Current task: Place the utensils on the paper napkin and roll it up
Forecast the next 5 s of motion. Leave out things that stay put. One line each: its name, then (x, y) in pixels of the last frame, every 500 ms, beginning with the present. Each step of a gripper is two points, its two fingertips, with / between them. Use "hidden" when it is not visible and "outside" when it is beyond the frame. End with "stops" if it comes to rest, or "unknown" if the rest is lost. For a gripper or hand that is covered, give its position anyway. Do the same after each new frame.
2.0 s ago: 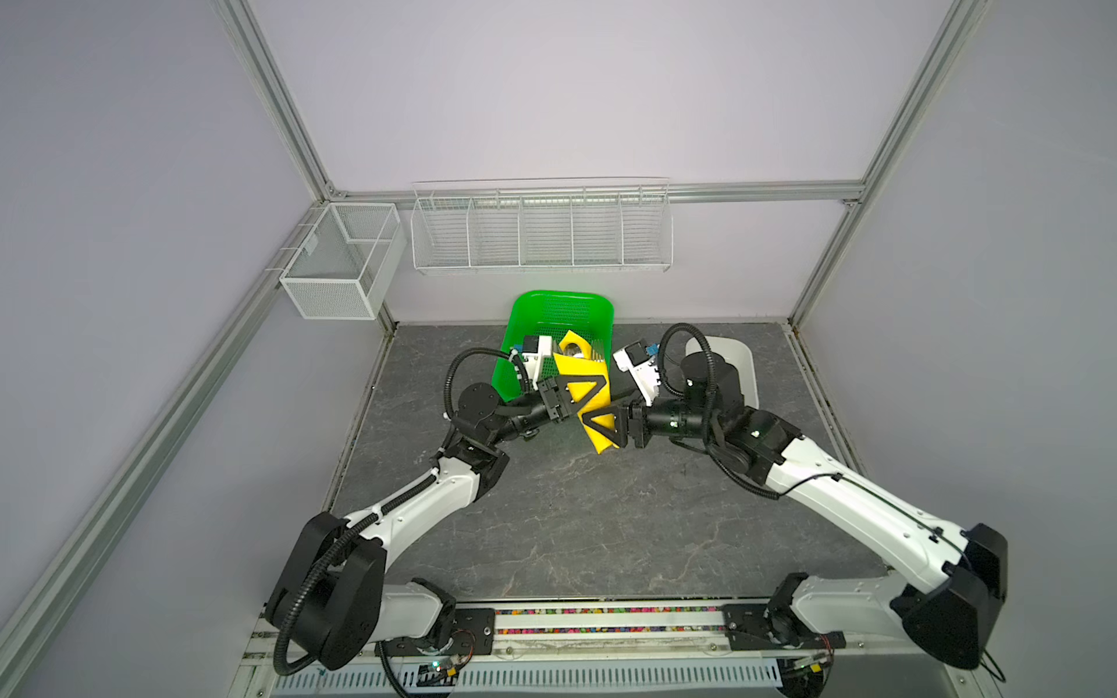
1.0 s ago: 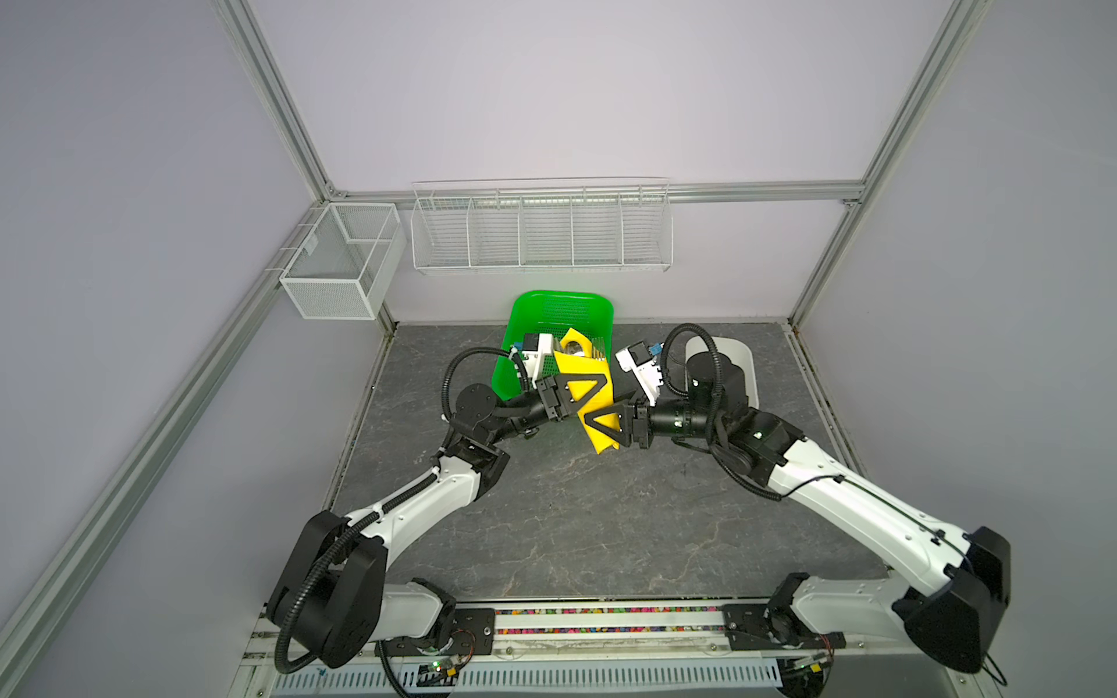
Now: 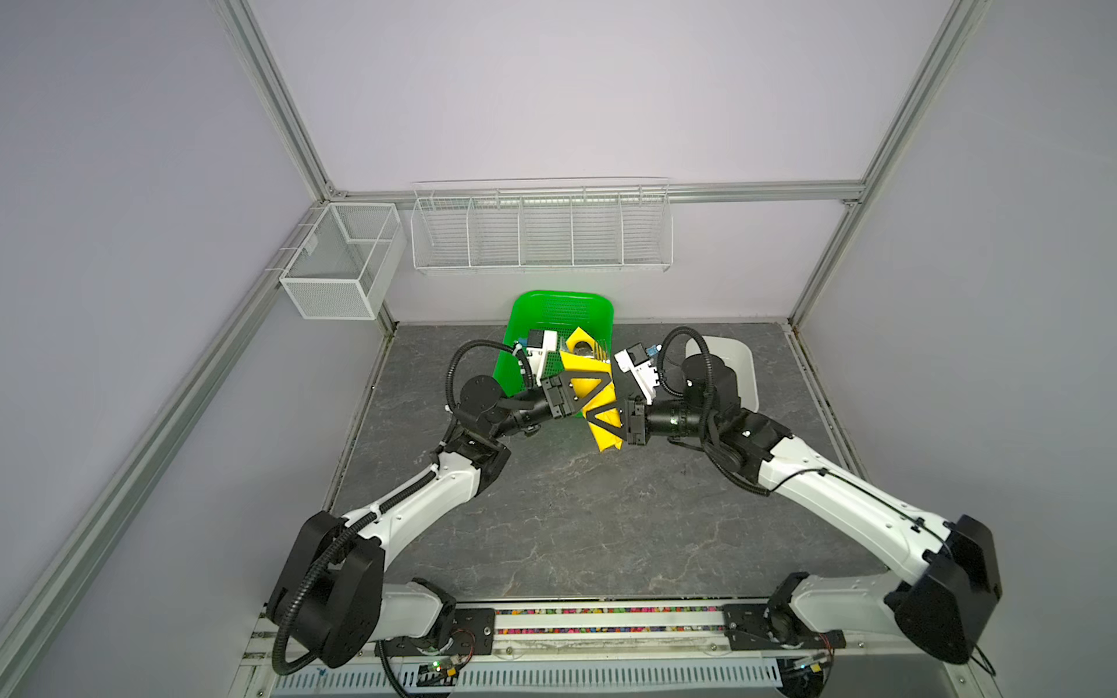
yellow napkin roll with utensils: (593, 389) (597, 383) (598, 379) (594, 379) (596, 379) (593, 380) (585, 382) (565, 387) (555, 370) stops
robot's left gripper: (606, 381)/(608, 378) (601, 384)/(607, 379) (609, 382)/(611, 377) (612, 376)/(611, 375) (611, 374)/(611, 374) (611, 375)/(612, 374) (601, 374)/(602, 373) (576, 382)/(577, 381) (565, 369)/(567, 368) (568, 360)/(570, 359) (567, 361)/(569, 359)
robot's right gripper: (586, 416)/(588, 415) (592, 409)/(593, 408) (590, 405)/(591, 404) (586, 407)/(587, 406) (589, 404)/(590, 403) (590, 405)/(592, 403) (612, 398)/(626, 391) (637, 391)/(660, 395) (624, 415)/(645, 422) (614, 414)/(634, 422) (613, 412)/(631, 420)

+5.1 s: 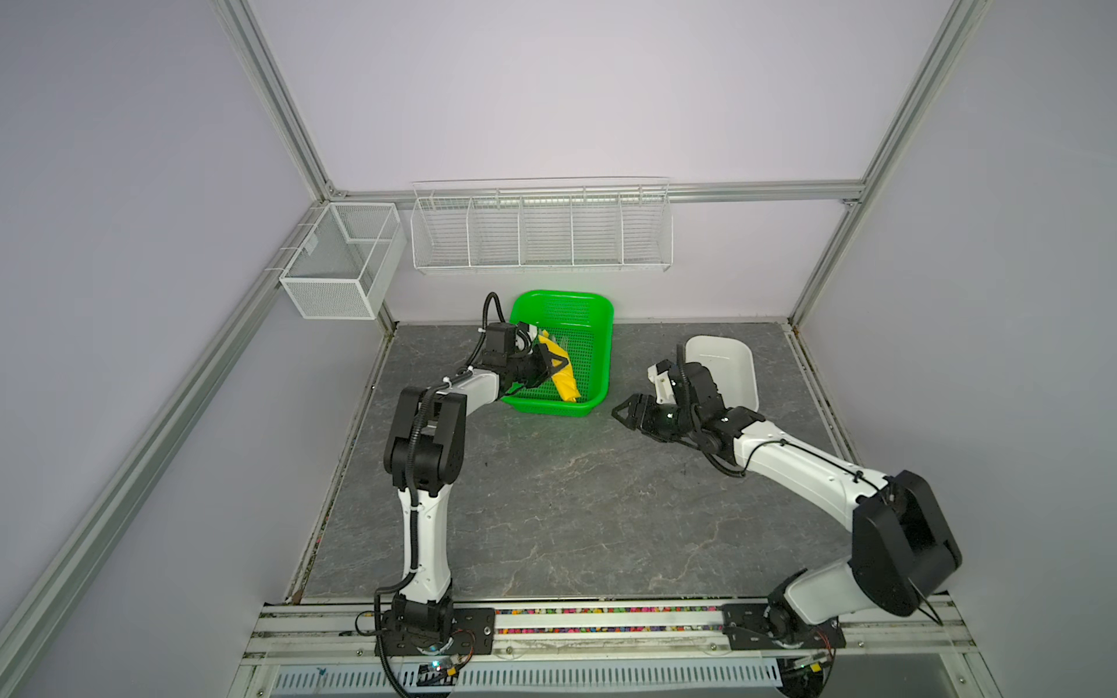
yellow napkin roll with utensils: (558, 366) (565, 405) (585, 420) (605, 436) stops
green plastic basket: (558, 352) (565, 377) (574, 397) (582, 418) (579, 426) stops
robot's left gripper: (568, 364)/(569, 363) (576, 408)/(578, 406) (605, 447)/(606, 446) (614, 439)/(616, 438) (618, 442)/(620, 441) (619, 442)/(621, 440) (615, 441)/(625, 436) (605, 440)/(625, 432) (590, 440)/(623, 429) (575, 419)/(612, 411) (493, 404)/(539, 396)
robot's right gripper: (613, 412)/(632, 421) (621, 416)/(640, 424) (633, 419)/(653, 429) (630, 431)/(639, 435) (630, 434)/(637, 436) (630, 433)/(637, 435) (630, 433)/(635, 435) (630, 433)/(634, 435) (629, 433)/(634, 434) (620, 425)/(638, 430) (671, 391)/(706, 397)

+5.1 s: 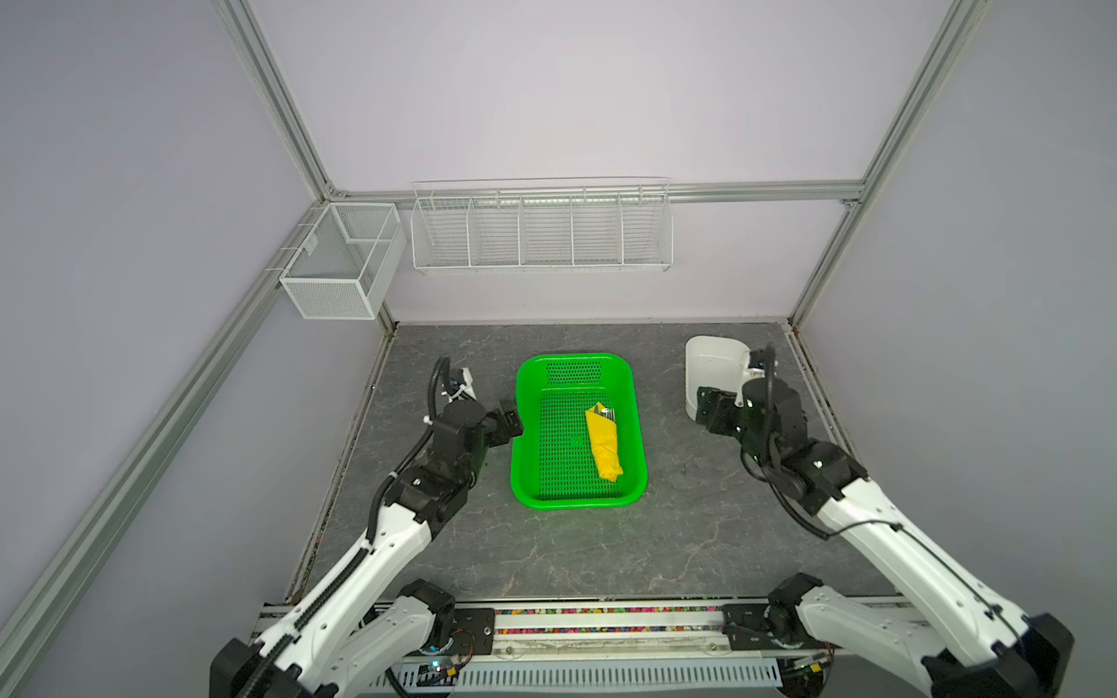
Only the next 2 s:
robot's left gripper: (466, 408)/(513, 396) (376, 442)/(422, 416) (408, 427)/(452, 413) stops
robot's right gripper: (698, 391)/(737, 397) (737, 433)/(780, 436) (722, 424)/(762, 422) (740, 408)/(779, 413) (738, 412)/(778, 417)

